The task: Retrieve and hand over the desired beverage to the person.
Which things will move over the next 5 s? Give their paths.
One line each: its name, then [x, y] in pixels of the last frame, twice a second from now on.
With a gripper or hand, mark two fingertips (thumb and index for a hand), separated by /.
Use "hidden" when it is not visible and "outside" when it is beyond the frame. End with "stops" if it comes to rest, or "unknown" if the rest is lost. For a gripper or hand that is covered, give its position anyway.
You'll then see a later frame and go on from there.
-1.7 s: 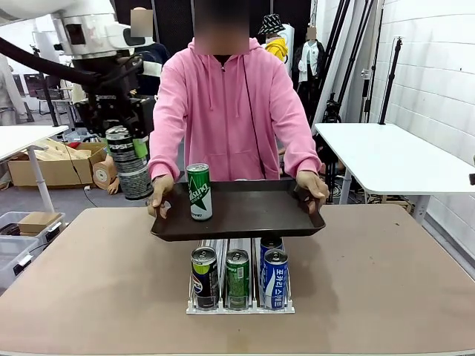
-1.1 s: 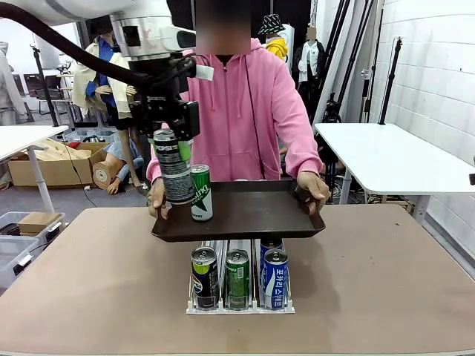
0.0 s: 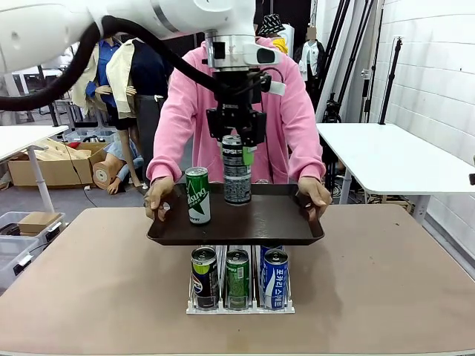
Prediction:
black Pepsi can: [237, 170] [244, 176] [251, 183] [252, 190] stops
robot's left gripper: [245, 157]/[225, 151] [260, 167]/[239, 159] [262, 171]/[243, 165] [261, 179]/[242, 172] [259, 183]/[240, 177] [259, 182]/[240, 176] [267, 169]/[238, 159] [266, 164]/[236, 153] stops

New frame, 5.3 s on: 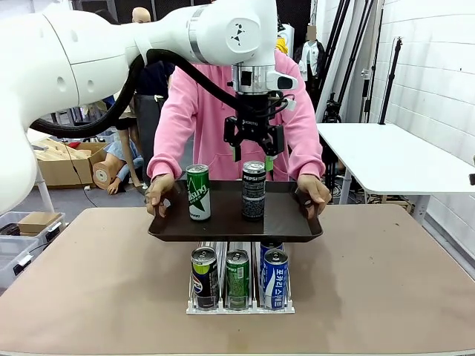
black Pepsi can: [253, 191] [266, 177] [279, 164] [292, 151] [326, 129] [355, 111] [364, 119] [372, 127] [379, 131] stops
green Chilsung cider can: [198, 192] [214, 179] [229, 166] [245, 154] [301, 134] [350, 118] [366, 126] [381, 133] [390, 137] stops
dark brown serving tray: [235, 211] [249, 198] [262, 184] [275, 171] [315, 148] [350, 128] [363, 134] [374, 139] [380, 144] stops
human hand on the left: [154, 205]/[163, 217] [171, 191]/[177, 204] [189, 177]/[192, 191] [206, 163]/[207, 179] [279, 143]/[279, 157] [345, 126]/[344, 139] [367, 135]/[367, 145] [386, 143]/[388, 151] [396, 148]/[396, 154] [391, 146]/[389, 154] [272, 182]/[279, 191]
human hand on the right: [321, 202]/[310, 217] [329, 188]/[319, 202] [336, 175]/[328, 188] [344, 161]/[336, 173] [345, 133]/[340, 141] [350, 109]/[347, 116] [357, 117]/[354, 123] [364, 125]/[361, 130] [369, 132]/[364, 136] [364, 128]/[361, 133] outside
robot's left gripper: [267, 164]/[237, 153] [259, 133]/[226, 127] [204, 96]/[168, 101] [121, 128]/[95, 150] [66, 108]/[60, 142] [62, 131]/[62, 164] [60, 149]/[62, 182] stops

